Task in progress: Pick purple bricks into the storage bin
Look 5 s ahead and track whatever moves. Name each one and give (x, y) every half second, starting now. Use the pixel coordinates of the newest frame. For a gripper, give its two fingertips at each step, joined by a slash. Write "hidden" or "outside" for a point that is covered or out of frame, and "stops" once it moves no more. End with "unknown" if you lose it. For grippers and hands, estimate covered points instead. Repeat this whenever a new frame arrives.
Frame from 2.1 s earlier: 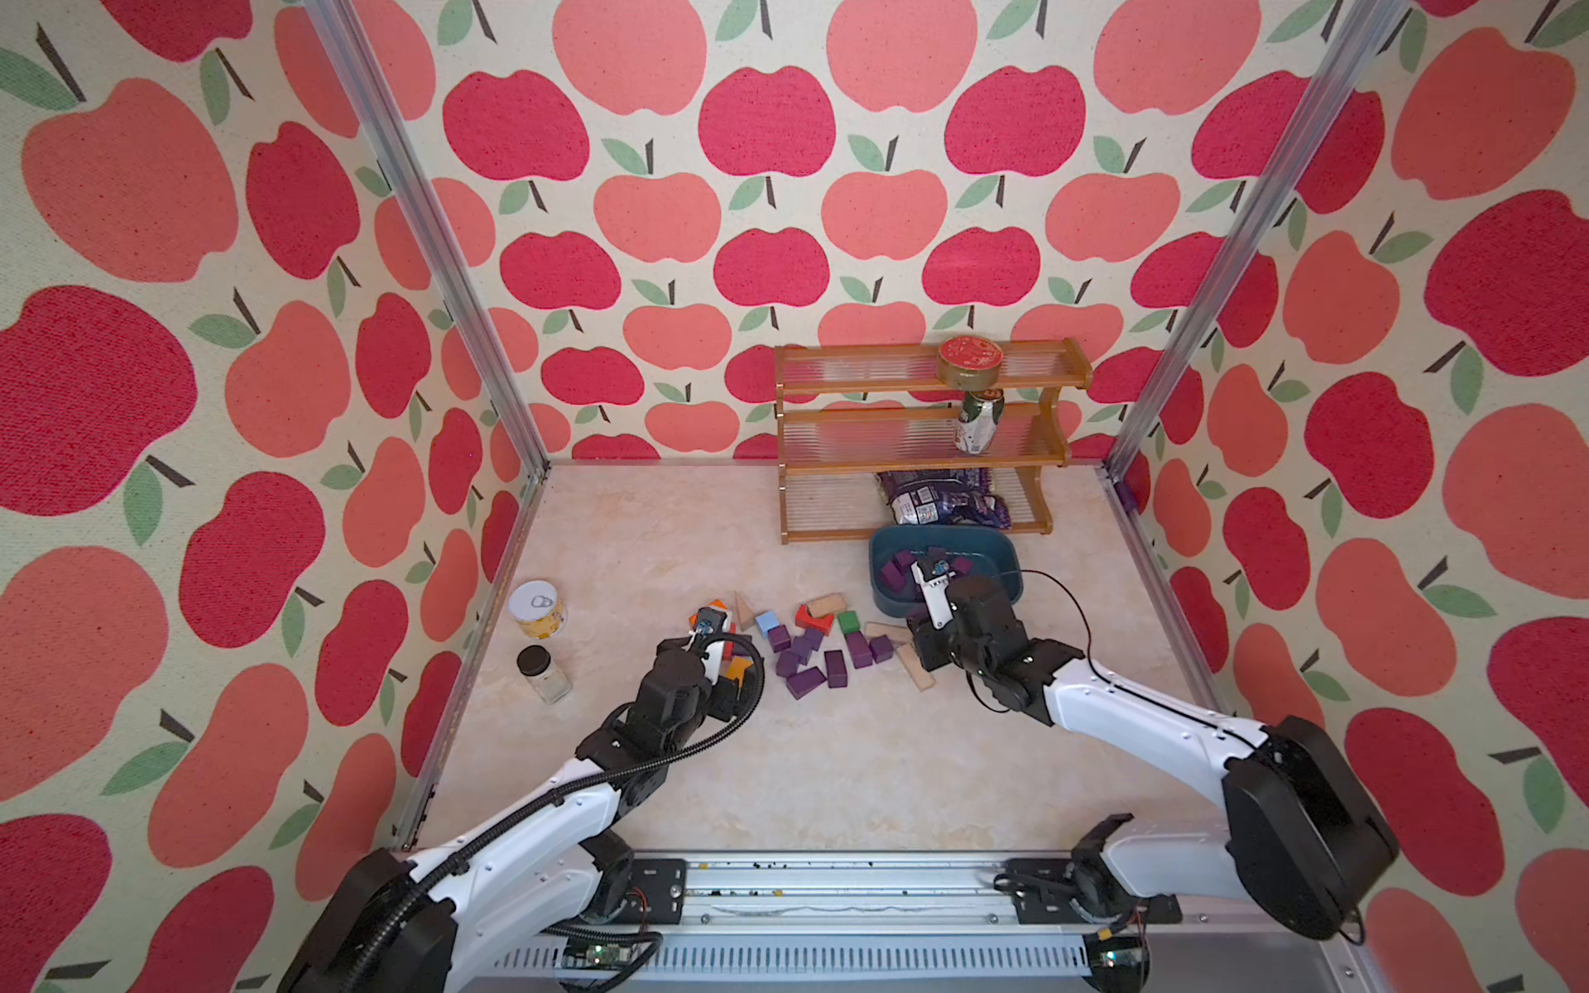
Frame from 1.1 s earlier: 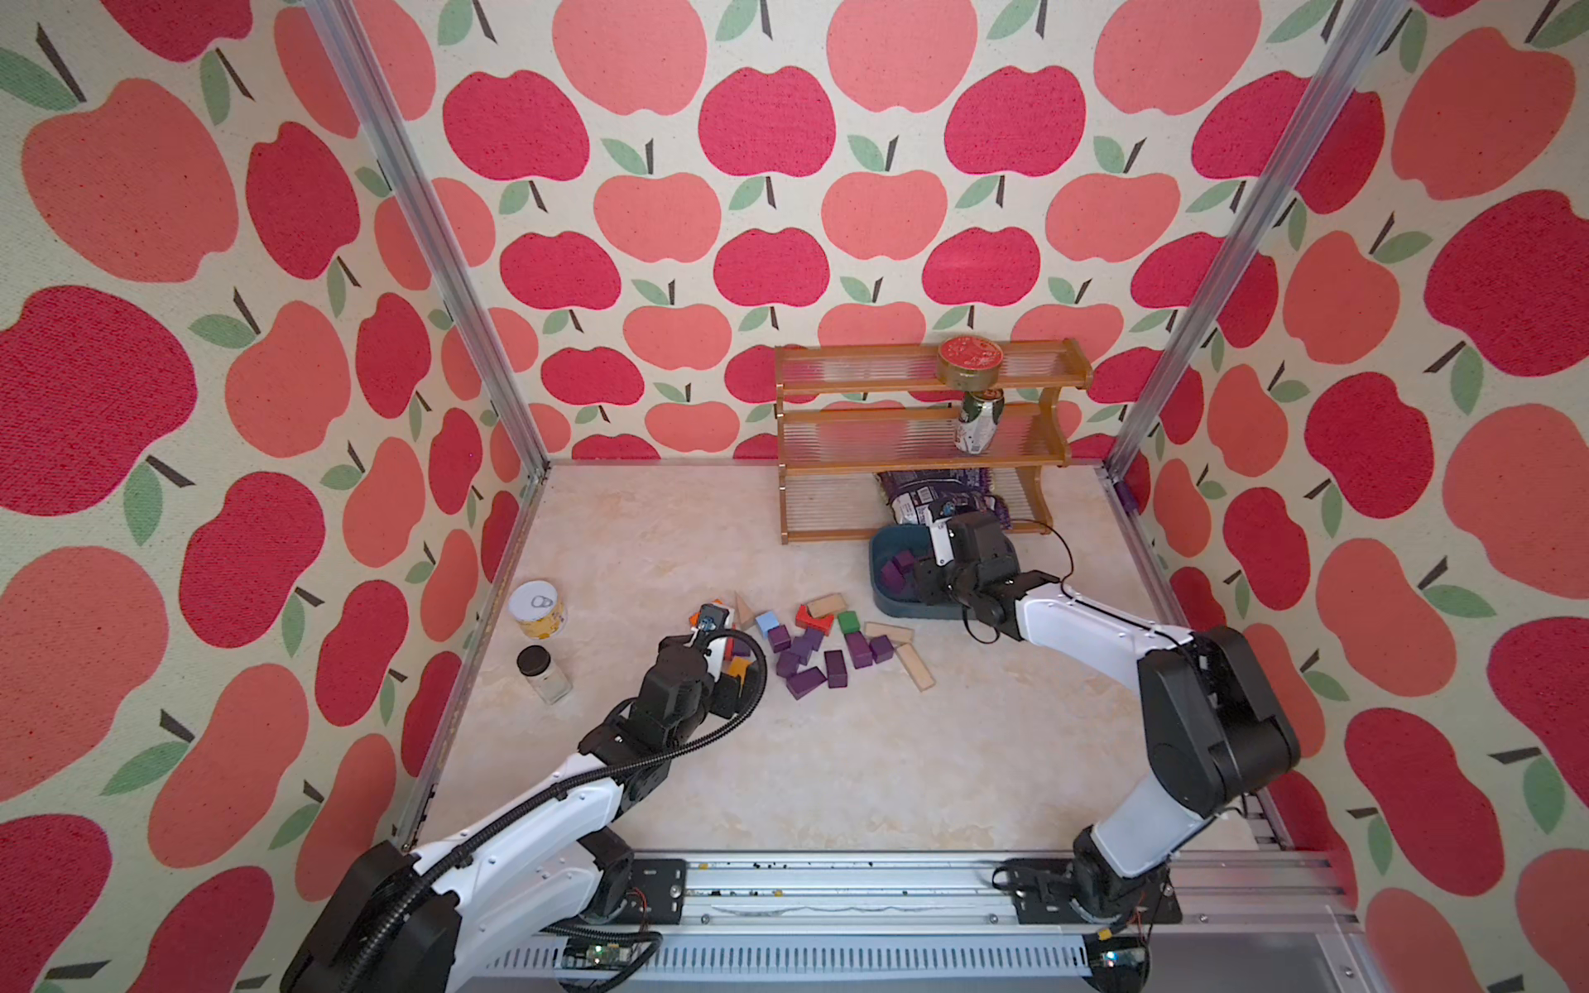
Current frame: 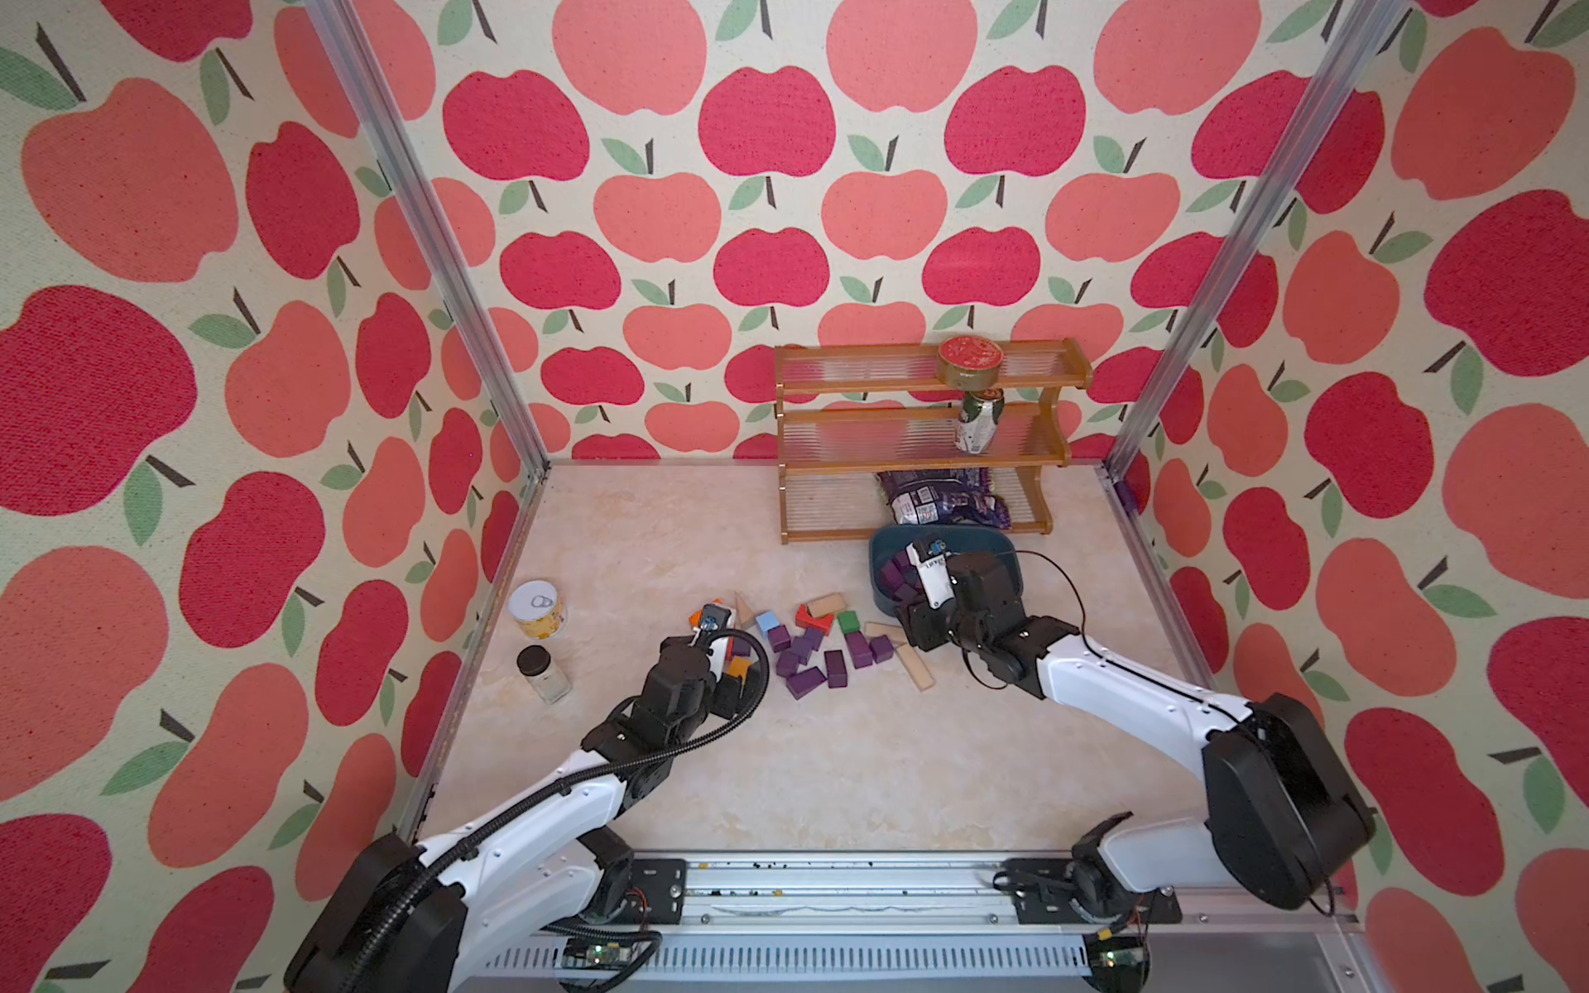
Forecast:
robot's right gripper: (894, 609)/(927, 595) (888, 626)/(920, 611) (886, 634)/(917, 619) (885, 636)/(912, 623) (882, 641)/(908, 629) (872, 647)/(897, 634) stops

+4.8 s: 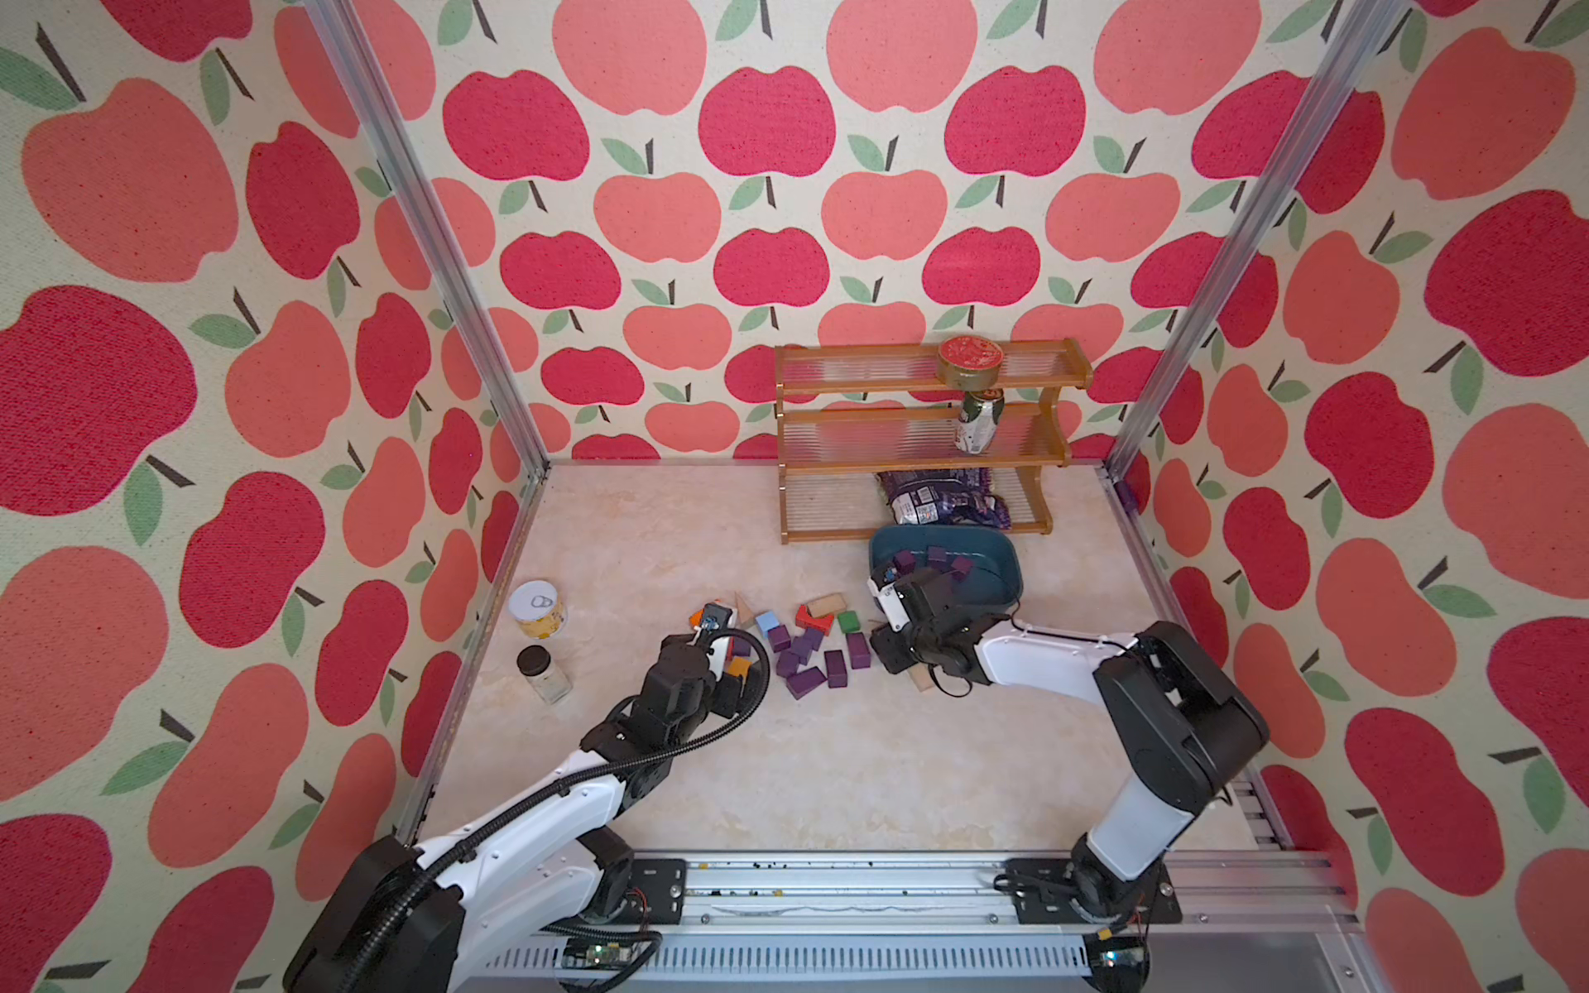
small purple brick: (881, 648) (881, 646) (887, 645) hidden hidden hidden hidden (921, 550) stops
robot's right gripper: (872, 643)/(893, 633) (875, 642)/(895, 633) (881, 643)/(908, 631) (889, 653)/(912, 643) (893, 652)/(909, 645) (896, 631)/(913, 623) (912, 550)/(931, 545) (908, 541)/(926, 537) (915, 553)/(932, 549) (908, 554)/(937, 548) (903, 562)/(956, 553)

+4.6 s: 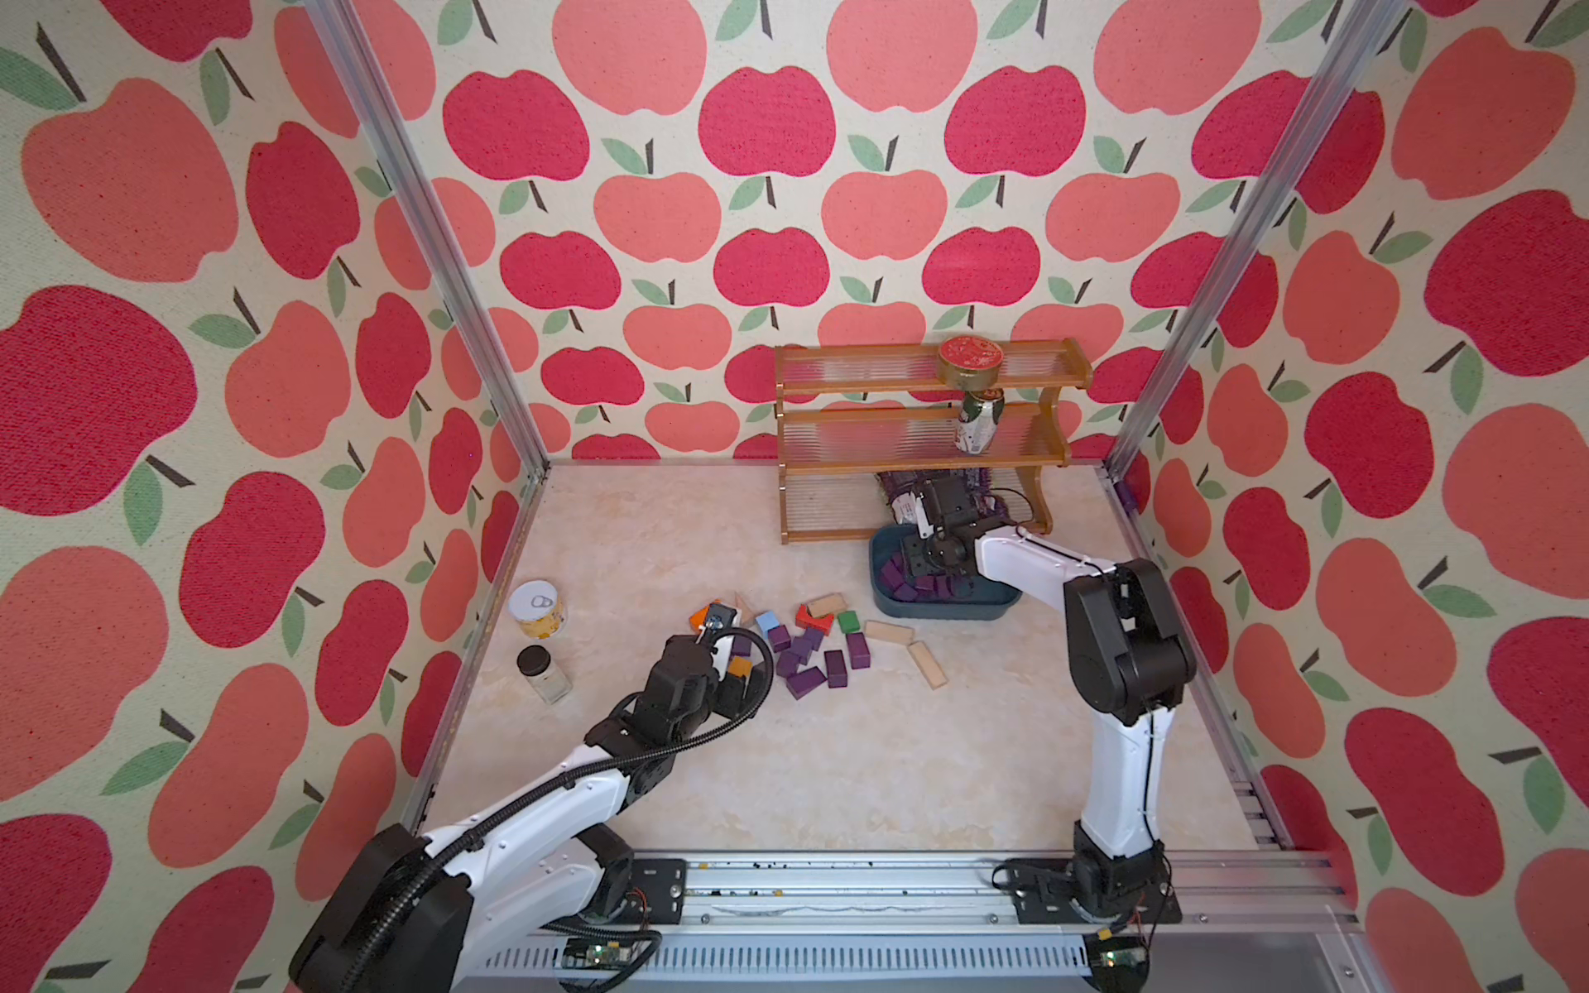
robot's left gripper: (707, 638)/(766, 662) (703, 636)/(763, 658) (701, 631)/(761, 648) (702, 628)/(762, 644) (709, 634)/(766, 653) (737, 645)/(795, 668) (743, 669)/(794, 692) (762, 683)/(800, 701) (771, 688)/(805, 707) (780, 678)/(809, 696) (794, 678)/(810, 690)
robot's right gripper: (906, 556)/(941, 549) (901, 564)/(955, 555) (906, 586)/(964, 571) (922, 603)/(980, 584) (928, 639)/(984, 618) (920, 651)/(972, 626) stops

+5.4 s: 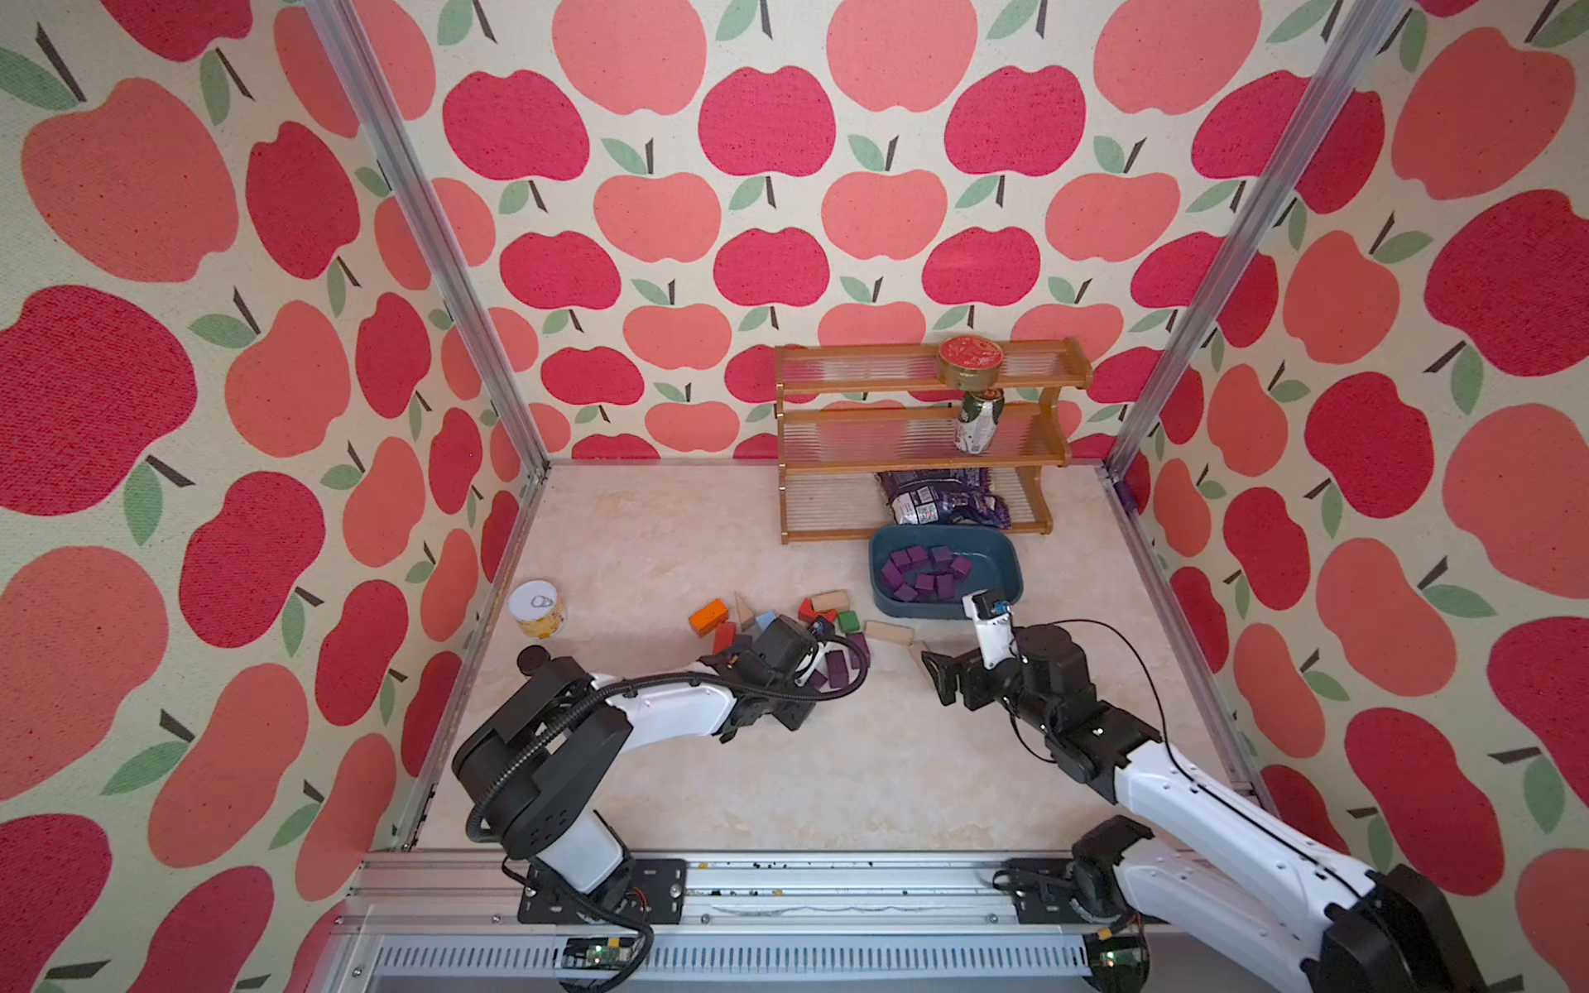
long purple brick: (807, 680) hidden hidden hidden hidden hidden (909, 593) stops
robot's left gripper: (797, 682)/(811, 694) (817, 644)/(831, 655) (853, 601)/(868, 612) (882, 580)/(897, 590) (902, 567)/(917, 577) (902, 557)/(929, 576) (876, 561)/(909, 581) (835, 569)/(892, 602) (779, 605)/(835, 646) (754, 624)/(808, 664) (720, 619)/(780, 652)
robot's right gripper: (923, 655)/(977, 633) (926, 656)/(981, 635) (933, 655)/(989, 636) (945, 650)/(1004, 635) (947, 648)/(1007, 636) (946, 649)/(1005, 637) (944, 649)/(1004, 637) (943, 653)/(1002, 640) (935, 664)/(992, 648) (915, 670)/(967, 649) (900, 665)/(946, 643)

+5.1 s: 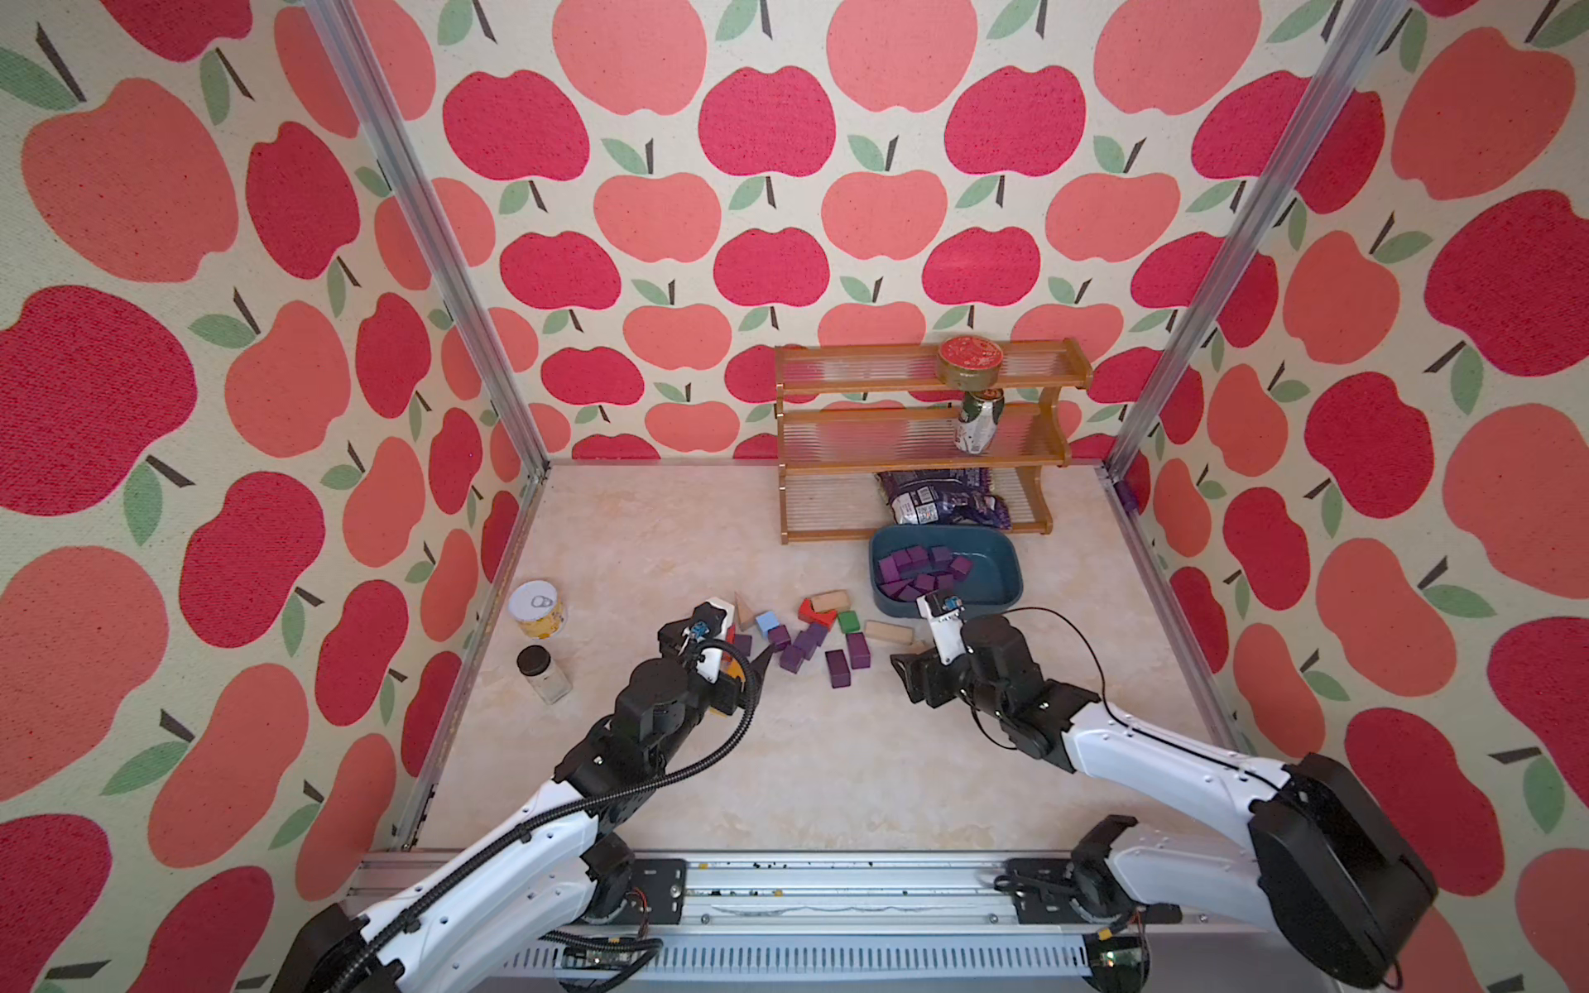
long purple brick: (859, 650) (859, 650) (859, 650) (859, 650) (859, 650) (864, 646) (876, 635) (899, 603) (955, 574) (970, 555) (973, 555)
robot's right gripper: (892, 659)/(933, 641) (862, 668)/(902, 654) (854, 660)/(886, 651) (849, 664)/(880, 655) (846, 657)/(876, 649) (852, 651)/(870, 646) (862, 648)/(880, 644) (893, 611)/(913, 607) (952, 576)/(974, 573) (962, 550)/(982, 549) (965, 545)/(985, 545)

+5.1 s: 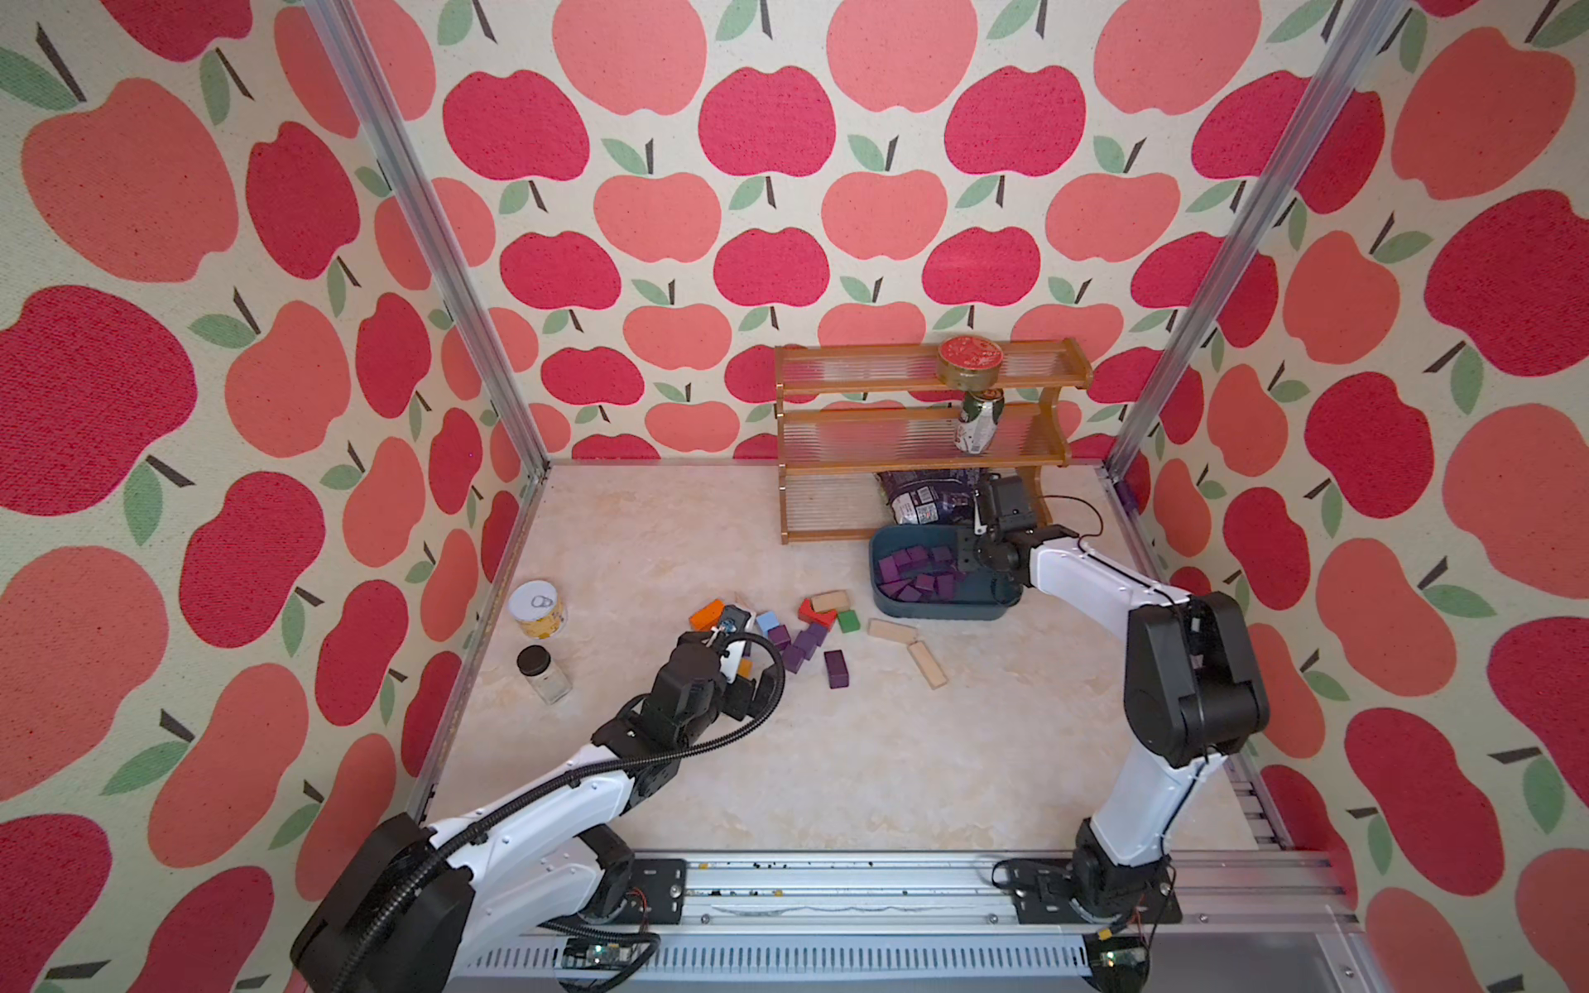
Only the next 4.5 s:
robot's right gripper: (967, 548)/(986, 549) (955, 552)/(1013, 551) (970, 575)/(1032, 573) (933, 630)/(989, 622) (882, 668)/(917, 657) (841, 697)/(879, 680) (821, 681)/(859, 666) (818, 674)/(847, 663) stops

